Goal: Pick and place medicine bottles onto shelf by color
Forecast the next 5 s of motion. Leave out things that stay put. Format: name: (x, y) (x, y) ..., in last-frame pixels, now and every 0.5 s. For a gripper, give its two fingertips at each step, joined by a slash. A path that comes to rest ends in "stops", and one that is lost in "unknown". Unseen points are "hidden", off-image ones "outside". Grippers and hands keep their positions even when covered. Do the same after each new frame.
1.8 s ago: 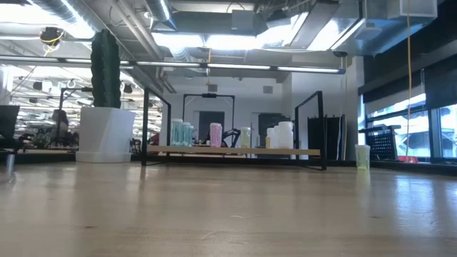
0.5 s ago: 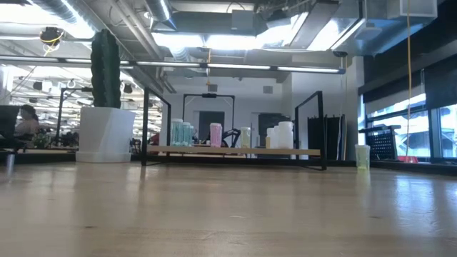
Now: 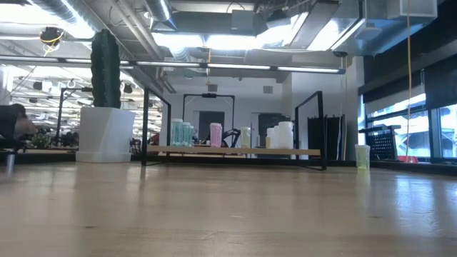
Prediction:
pink medicine bottle with white cap: hidden hidden (290, 77) (279, 100) (276, 146) (279, 149) (279, 151) (278, 153) stops
robot's right gripper: outside outside (292, 64)/(291, 74) (263, 96)/(262, 100) (266, 148)/(265, 149) (268, 152)/(269, 153) (266, 151)/(269, 153) (265, 150)/(268, 152) (253, 109)/(257, 117) (277, 12)/(279, 21) outside

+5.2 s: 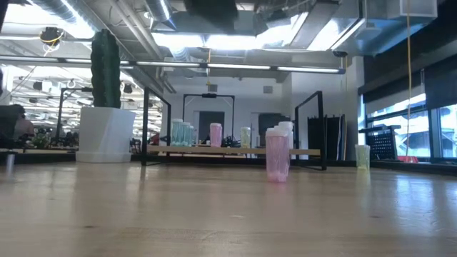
robot's left gripper: (232, 33)/(235, 20) (266, 79)/(270, 70) (268, 91)/(271, 85) (268, 91)/(271, 86) (267, 92)/(272, 85) (267, 92)/(272, 86) (267, 93)/(273, 86) (266, 93)/(273, 86) (268, 104)/(277, 96) (274, 137)/(283, 140) (277, 150)/(287, 156)

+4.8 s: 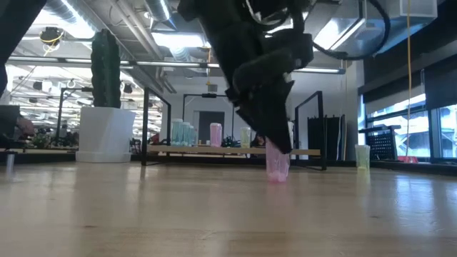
pink medicine bottle with white cap: (277, 155) (277, 155) (274, 139) (270, 111) (266, 84) (236, 53) (216, 76) (215, 82) (218, 95) (214, 115) (214, 114)
robot's left gripper: (277, 146)/(287, 151) (277, 151)/(287, 158) (278, 152)/(285, 156) (277, 151)/(280, 154) (270, 85)/(274, 81) (239, 51)/(243, 46) (221, 75)/(225, 72) (219, 82)/(222, 80) (221, 93)/(226, 92) (215, 114)/(221, 113) (215, 114)/(221, 113)
robot's right gripper: outside outside outside outside outside outside outside outside outside/(331, 1) stops

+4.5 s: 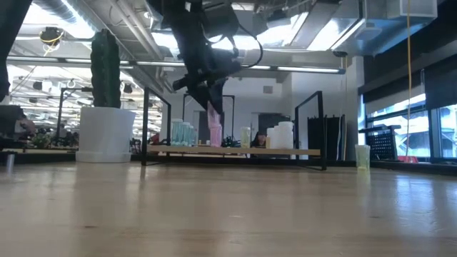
pink medicine bottle with white cap: (214, 115) (214, 114) (213, 116) (209, 123) (210, 128) (210, 130) stops
robot's left gripper: (215, 114)/(221, 113) (215, 114)/(221, 113) (213, 115)/(220, 115) (209, 121)/(217, 120) (209, 128)/(217, 127) (208, 128)/(217, 128) (205, 128)/(219, 127) (205, 125)/(219, 125) (210, 119)/(224, 119) (217, 87)/(230, 88) (198, 67)/(208, 67)

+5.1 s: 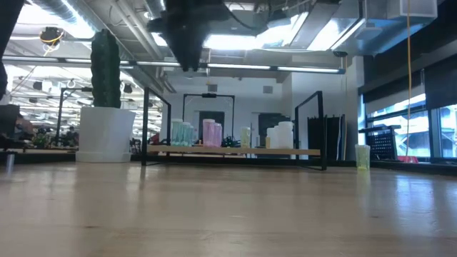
robot's left gripper: (188, 71)/(195, 72) (183, 109)/(183, 109) (199, 128)/(199, 128) (207, 130)/(207, 130) (205, 131)/(205, 131) (209, 130)/(209, 130) (215, 100)/(215, 100) (209, 41)/(209, 41) (208, 38)/(208, 38) (214, 33)/(214, 33) (227, 23)/(227, 23)
robot's right gripper: outside/(331, 0) outside/(331, 0) outside/(331, 0) outside/(331, 0) outside/(331, 0) outside outside outside/(339, 7) (372, 43)/(388, 48) (367, 93)/(382, 95) (359, 111)/(375, 113)

